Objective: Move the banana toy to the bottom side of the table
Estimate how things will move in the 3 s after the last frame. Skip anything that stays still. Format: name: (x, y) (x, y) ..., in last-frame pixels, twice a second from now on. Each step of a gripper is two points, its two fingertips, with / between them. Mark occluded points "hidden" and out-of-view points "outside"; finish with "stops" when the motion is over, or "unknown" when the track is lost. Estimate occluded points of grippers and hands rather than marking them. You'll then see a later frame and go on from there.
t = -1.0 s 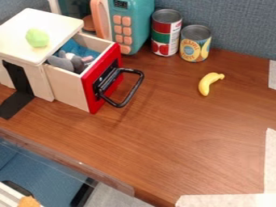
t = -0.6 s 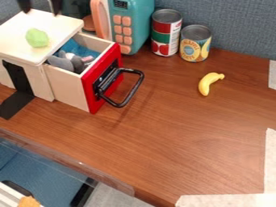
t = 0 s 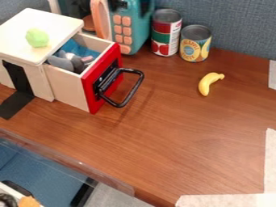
yellow toy banana: (210, 83) (210, 83) (210, 83) (207, 82) (199, 79) (166, 100) (133, 133)
black robot gripper: (113, 10)/(143, 16) (168, 54)/(196, 64) (187, 79)/(215, 87) (189, 84)/(211, 90) (189, 84)/(203, 88) (158, 102)/(172, 109) (124, 132)/(140, 142)

